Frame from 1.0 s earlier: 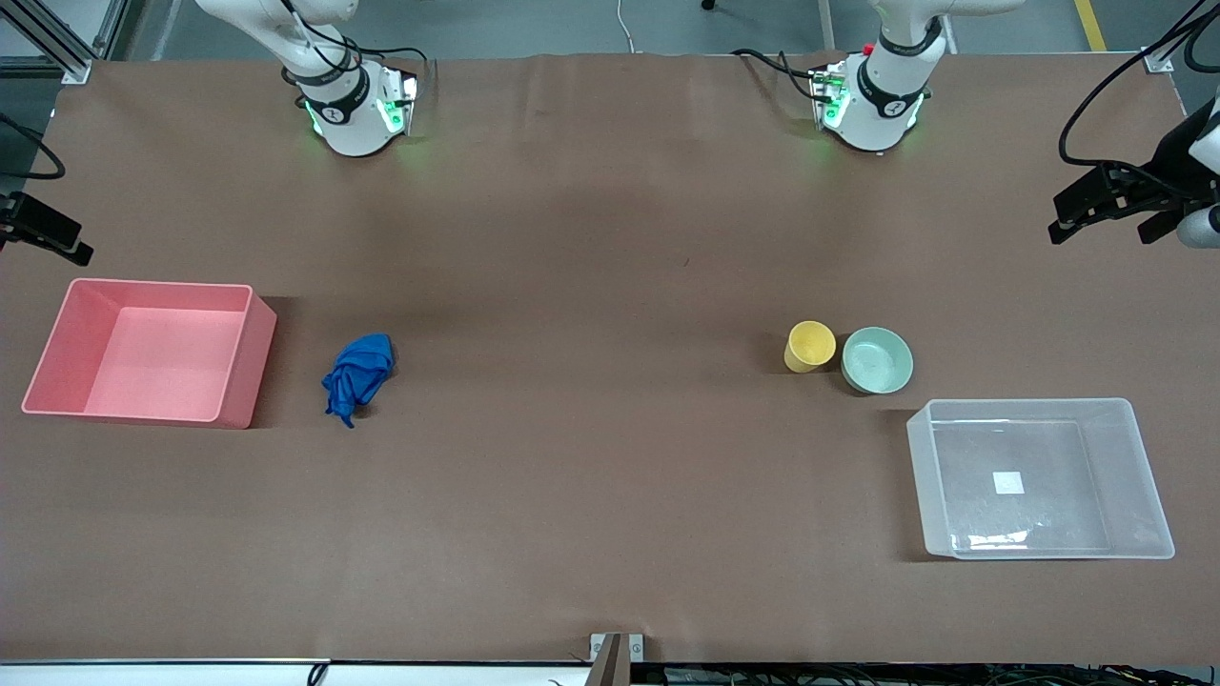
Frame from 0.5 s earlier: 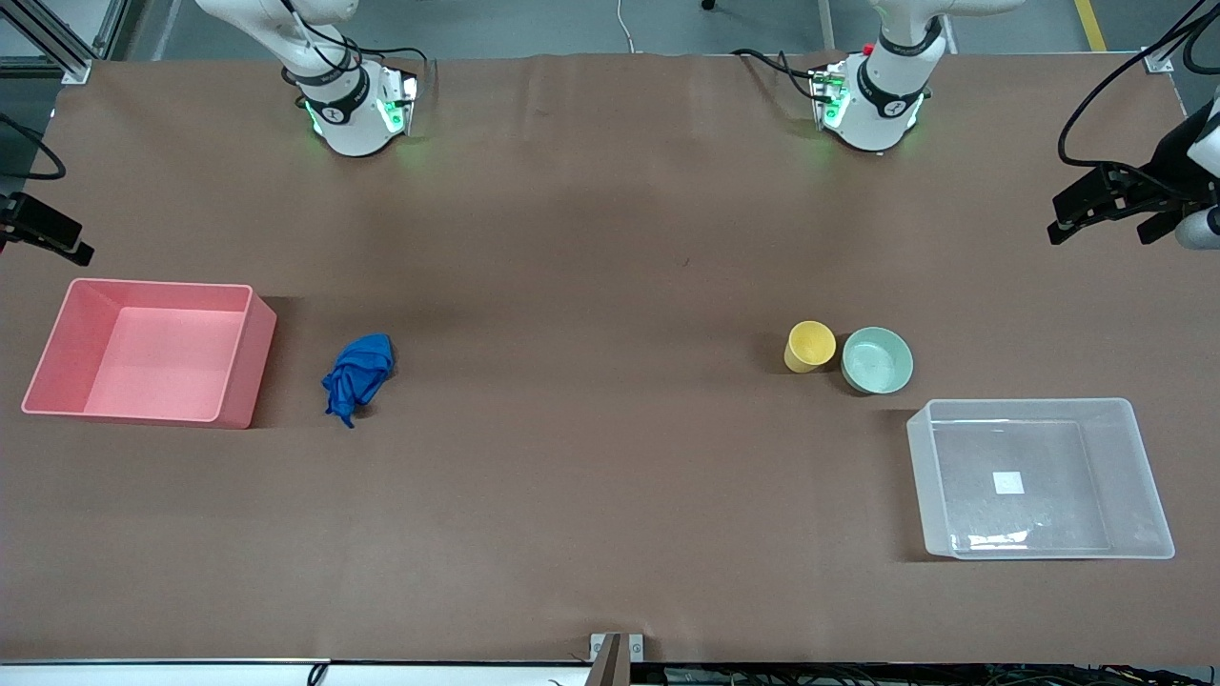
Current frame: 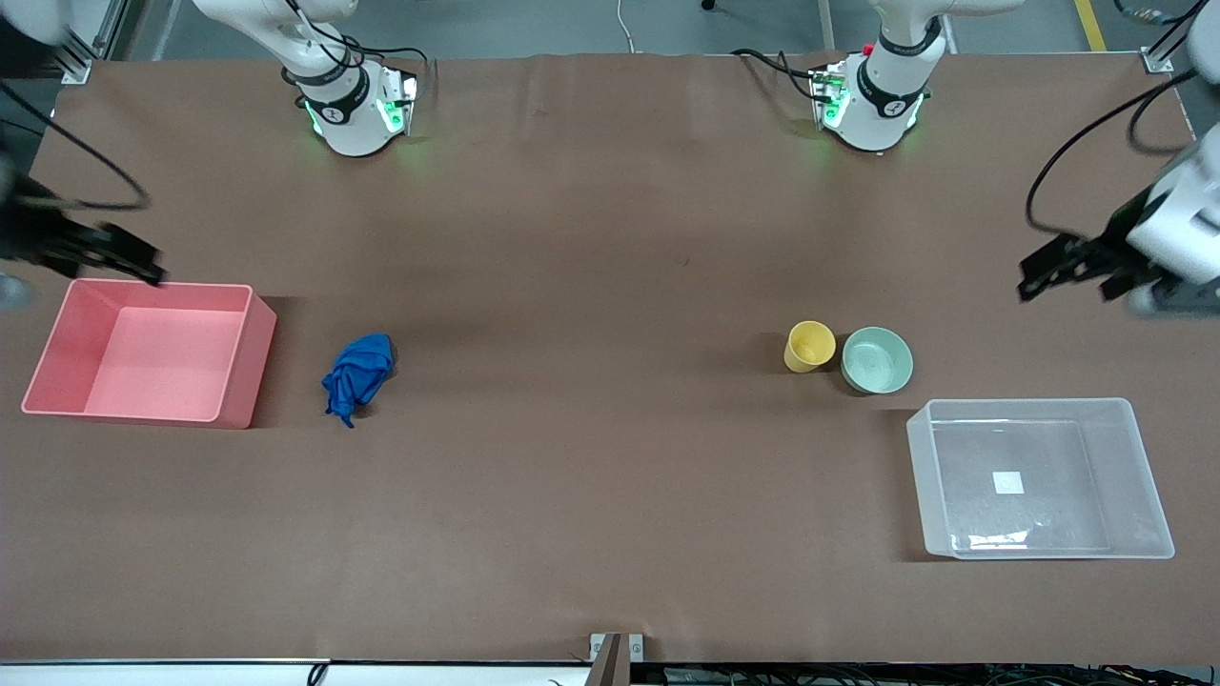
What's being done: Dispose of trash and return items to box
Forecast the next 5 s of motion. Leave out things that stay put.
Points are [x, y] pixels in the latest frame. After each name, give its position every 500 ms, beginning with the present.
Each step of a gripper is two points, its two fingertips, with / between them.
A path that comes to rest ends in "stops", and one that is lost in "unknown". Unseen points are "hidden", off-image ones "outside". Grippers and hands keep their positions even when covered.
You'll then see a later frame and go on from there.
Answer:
blue crumpled cloth: [358, 375] [358, 375] [358, 375] [358, 375] [358, 373] [280, 357] [142, 332] [173, 341] [197, 358] stops
pale green bowl: [877, 360] [877, 360] [877, 360] [877, 360] [885, 370] [936, 393] [1009, 434] [996, 469] [990, 479] stops
robot's left gripper: [1026, 292]/[1101, 291] [941, 354]/[1000, 353] [896, 367]/[945, 367] [889, 365]/[922, 365] [911, 372]/[913, 372] [963, 378]/[965, 378] [1046, 438]/[1048, 438] [1029, 478]/[1031, 479] [1028, 486]/[1054, 490] [1083, 442]/[1154, 452] [983, 332]/[1053, 337]
robot's right gripper: [77, 269]/[152, 276] [262, 340]/[321, 341] [318, 374]/[367, 376] [328, 383]/[373, 384] [347, 383]/[357, 384] [294, 361]/[302, 362] [117, 340]/[126, 340] [162, 351]/[169, 351] [163, 364]/[194, 360] [83, 360]/[145, 356] [128, 348]/[193, 351]

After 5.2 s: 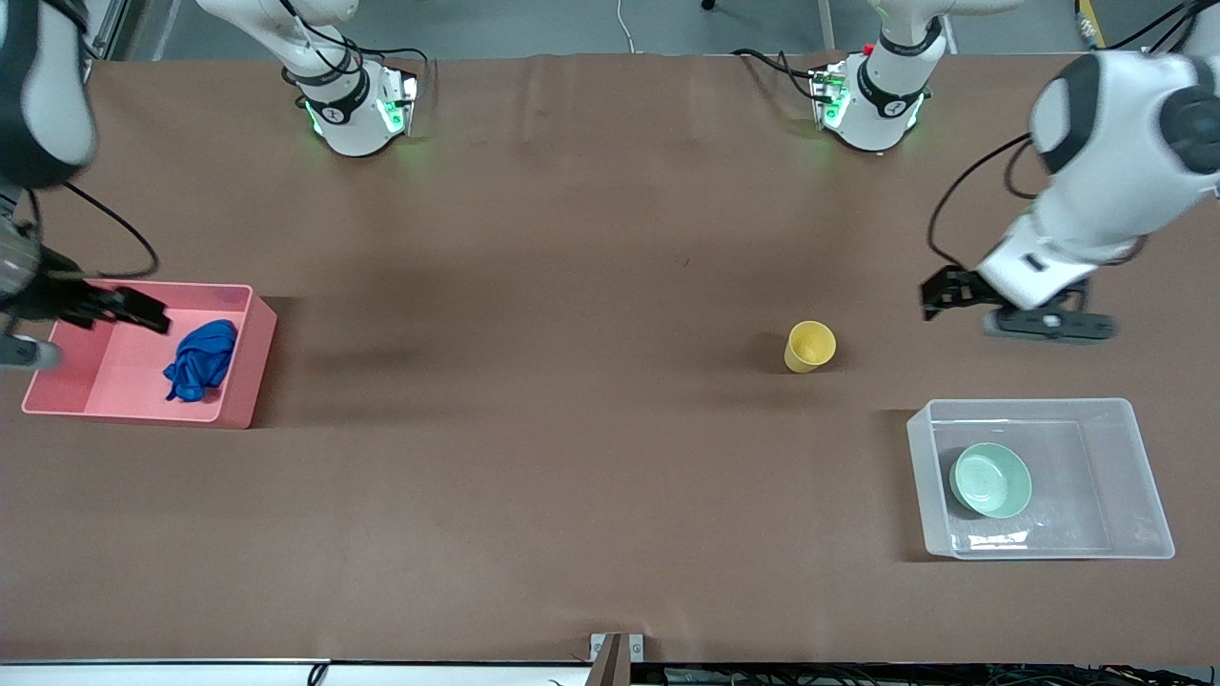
yellow cup: [808, 347] [808, 347] [808, 347] [806, 347] [872, 359] [992, 435] [1021, 463] [1011, 473] [1002, 484] stops
robot's left gripper: [926, 316]/[991, 323] [834, 331]/[887, 342] [810, 352]/[848, 360] [822, 354]/[825, 355] [887, 366]/[889, 367] [1019, 445]/[1022, 445] [1043, 468]/[1045, 469] [1021, 477]/[1024, 477] [1037, 494]/[1073, 499] [1100, 415]/[1177, 425] [1055, 295]/[1132, 302]
robot's right gripper: [95, 321]/[164, 325] [8, 240]/[83, 248] [4, 247]/[82, 253] stops

